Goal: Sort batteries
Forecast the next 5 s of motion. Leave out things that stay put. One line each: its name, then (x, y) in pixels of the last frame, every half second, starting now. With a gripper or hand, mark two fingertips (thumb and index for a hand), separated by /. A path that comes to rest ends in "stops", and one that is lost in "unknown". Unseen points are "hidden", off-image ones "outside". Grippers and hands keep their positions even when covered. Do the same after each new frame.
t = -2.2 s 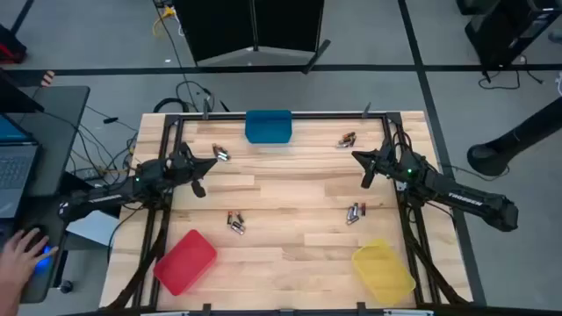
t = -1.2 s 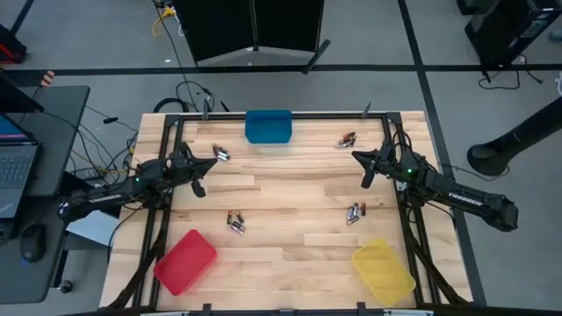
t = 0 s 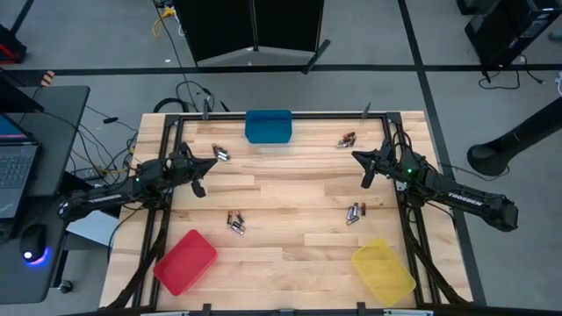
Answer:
robot's left gripper: (218, 161)/(218, 162) (217, 159)/(217, 160) (220, 172)/(220, 173) (220, 170)/(220, 170) (223, 166)/(223, 167) (232, 179)/(232, 180) (236, 185)/(236, 185) (240, 202)/(240, 203) (236, 211)/(235, 213) (240, 210)/(237, 218) (243, 208)/(240, 215)
robot's right gripper: (352, 153)/(352, 152) (352, 153)/(352, 152) (352, 153)/(352, 152) (352, 153)/(352, 152) (352, 153)/(352, 152) (352, 153)/(352, 152) (352, 152)/(353, 150) (357, 142)/(357, 141) (355, 145)/(356, 144) stops

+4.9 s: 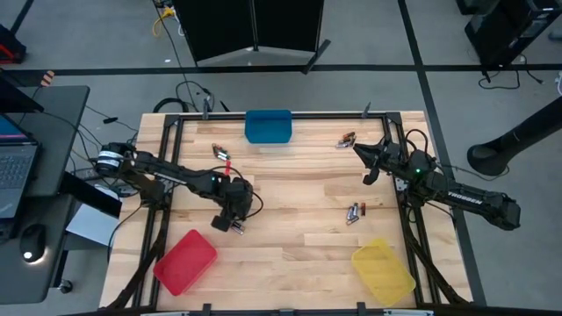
robot's left gripper: (242, 208)/(239, 215) (247, 209)/(243, 216) (247, 212)/(246, 214) (261, 166)/(261, 168) (264, 120)/(265, 122) (266, 122)/(267, 123) (268, 125)/(268, 126) (267, 119)/(269, 125) (271, 113)/(271, 113) (272, 116)/(272, 116) (262, 151)/(262, 152)
robot's right gripper: (353, 147)/(354, 144) (352, 148)/(353, 145) (352, 148)/(353, 145) (353, 146)/(354, 144) (352, 145)/(353, 143) (351, 147)/(352, 145) (350, 147)/(351, 145) (349, 148)/(351, 146) (350, 148)/(350, 146) (344, 150)/(344, 150) (337, 170)/(337, 169)

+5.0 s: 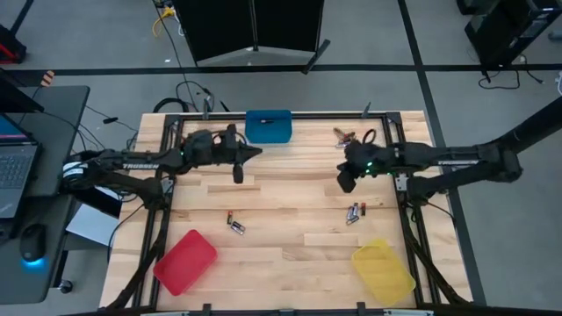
robot's right gripper: (337, 170)/(337, 169) (341, 204)/(344, 202) (345, 213)/(353, 210) (344, 213)/(351, 211) (347, 213)/(354, 211) (344, 215)/(350, 212) (343, 213)/(346, 211) (329, 219)/(331, 217) (363, 267)/(366, 265) (372, 264)/(374, 263) (373, 260)/(376, 258)

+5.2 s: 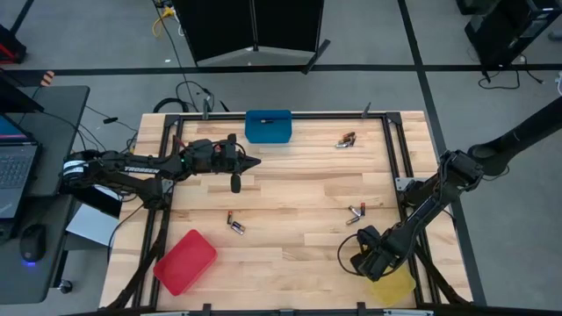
hand on the right: outside outside outside outside outside (392, 309)/(393, 299) (386, 299)/(387, 289) (384, 295)/(384, 285) stops
robot's right gripper: (372, 260)/(376, 258) (374, 264)/(380, 260) (379, 268)/(385, 261) (348, 215)/(349, 214) (337, 154)/(337, 154) (347, 136)/(347, 131) stops

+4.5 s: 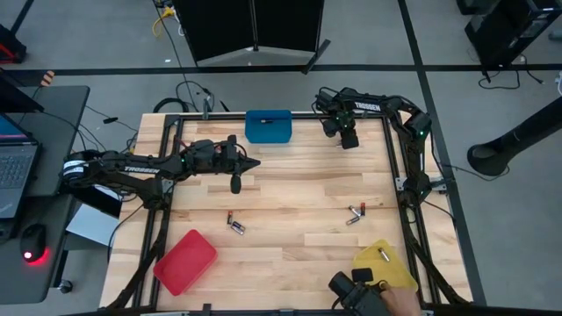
black and copper battery: hidden hidden hidden (350, 135) (350, 135) (350, 135) (350, 135) (350, 135) (350, 135) (361, 140) (375, 146)
hand on the right: (381, 295)/(383, 284) (380, 295)/(382, 284) (380, 297)/(385, 286) (372, 298)/(376, 287) (370, 297)/(375, 286) stops

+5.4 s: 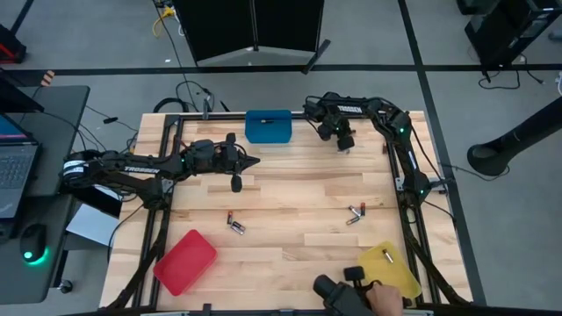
black and copper battery: hidden hidden hidden (279, 158) (278, 170) (278, 171) (278, 171) (278, 174) (266, 185) (250, 198) hidden
hand on the right: (366, 294)/(375, 284) (363, 301)/(361, 292) outside outside outside outside outside outside outside outside outside
robot's left gripper: (260, 160)/(260, 161) (260, 160)/(260, 160) (259, 159)/(259, 160) (262, 166)/(262, 171) (268, 167)/(268, 177) (278, 171)/(277, 181) (281, 172)/(281, 180) (281, 174)/(280, 178) (268, 178)/(268, 181) (233, 216)/(232, 219) (197, 235)/(198, 238)
robot's right gripper: (348, 134)/(348, 132) (326, 128)/(326, 125) (288, 130)/(288, 127) (279, 166)/(279, 163) (278, 172)/(278, 168) (278, 172)/(278, 169) (278, 172)/(278, 169) (278, 171)/(278, 163) (296, 159)/(298, 146) (299, 167)/(299, 165) (295, 174)/(295, 173)

